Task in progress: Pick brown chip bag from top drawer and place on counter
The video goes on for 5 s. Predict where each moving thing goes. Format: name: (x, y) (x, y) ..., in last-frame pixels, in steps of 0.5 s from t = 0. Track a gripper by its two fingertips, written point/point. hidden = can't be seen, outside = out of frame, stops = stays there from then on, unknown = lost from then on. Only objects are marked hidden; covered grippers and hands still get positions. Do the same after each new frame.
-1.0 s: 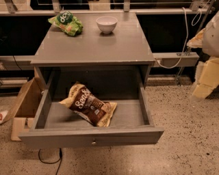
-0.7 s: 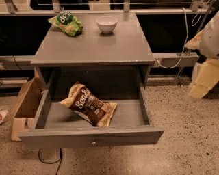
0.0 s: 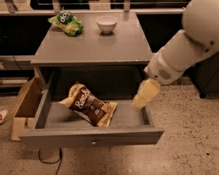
brown chip bag: (89, 106) (89, 106) (89, 106) (89, 106) (89, 106) (89, 106) (89, 106) (101, 100) (113, 94) (114, 85) (118, 63)
robot gripper: (134, 109)/(133, 102) (107, 110)/(106, 104) (101, 112)/(101, 105) (89, 113)/(91, 105) (81, 112)/(84, 103) (79, 109)/(82, 99) (79, 103)/(81, 98) (95, 98)/(97, 94) (110, 93)/(112, 90) (111, 83)/(112, 80) (114, 59)/(115, 55)

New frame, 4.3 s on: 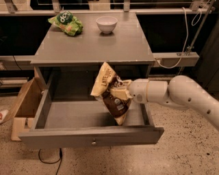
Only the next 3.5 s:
brown chip bag: (112, 93) (117, 70) (121, 48) (123, 34) (124, 40) (125, 41) stops
robot gripper: (109, 91)/(111, 89) (113, 67)/(114, 64) (116, 43)/(117, 39) (116, 28)/(117, 24) (116, 33)/(116, 29) (117, 35)/(116, 30) (114, 37)/(113, 29) (111, 39)/(110, 27)

